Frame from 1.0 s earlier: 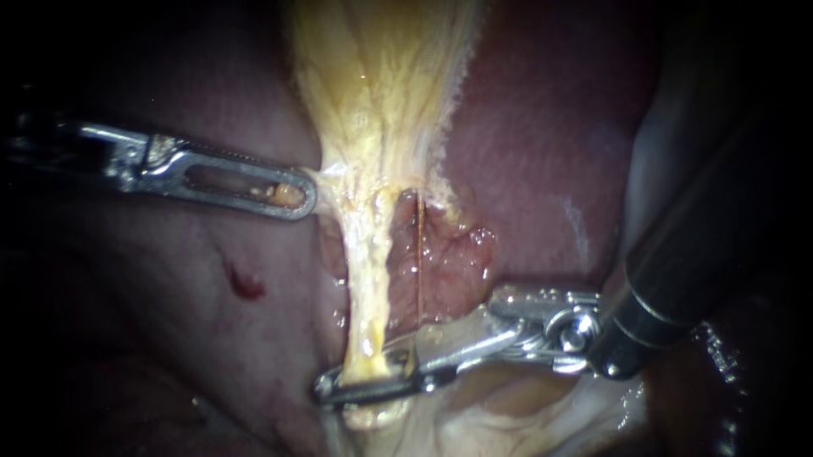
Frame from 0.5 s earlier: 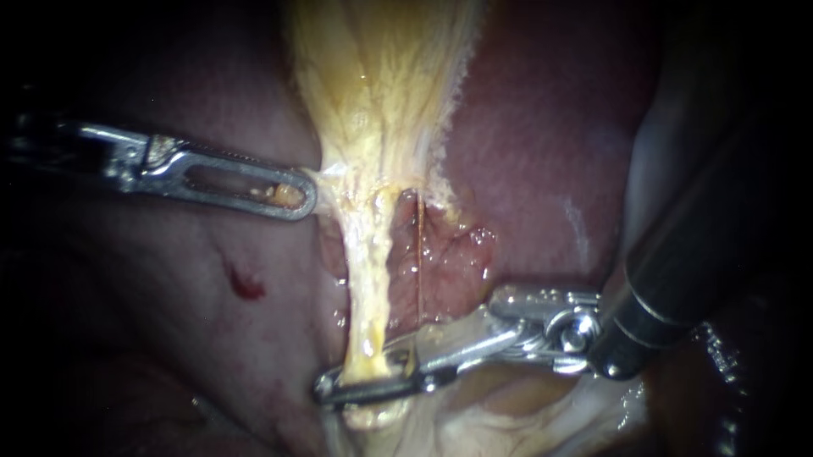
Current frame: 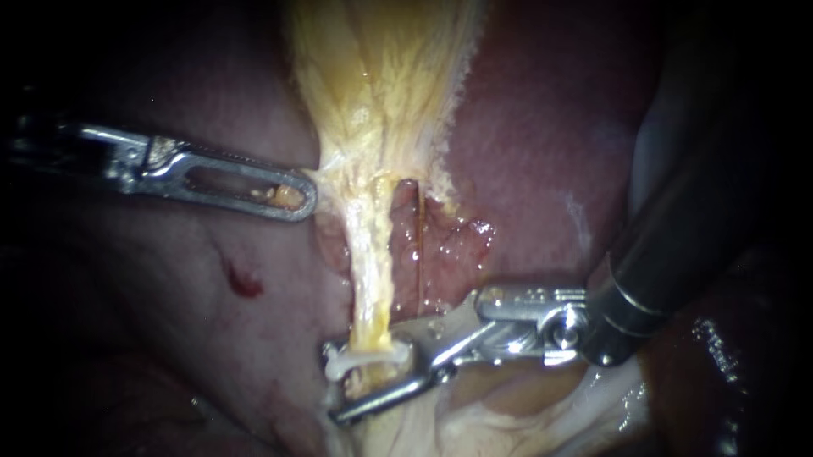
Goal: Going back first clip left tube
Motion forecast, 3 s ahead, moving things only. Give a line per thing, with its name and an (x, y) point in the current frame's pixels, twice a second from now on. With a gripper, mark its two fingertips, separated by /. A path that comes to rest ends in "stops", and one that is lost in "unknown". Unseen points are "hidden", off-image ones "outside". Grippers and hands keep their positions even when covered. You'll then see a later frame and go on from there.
white surgical clip: (367, 359) (370, 343) (371, 336) (371, 336) (374, 335) stops
yellowish tissue tube: (371, 277) (373, 270) (373, 268) (375, 268) (381, 268) (387, 268) (393, 268)
left gripper: (315, 193)/(313, 201) (318, 195)/(315, 202) (318, 195)/(315, 203) (320, 195)/(317, 203) (338, 199)/(335, 206) (355, 203)/(353, 210) (370, 206)/(367, 213)
right gripper: (328, 350)/(334, 416) (338, 302)/(340, 370) (384, 265)/(389, 336) (443, 238)/(453, 314) (456, 231)/(465, 309) (468, 224)/(477, 304) (478, 218)/(486, 300)

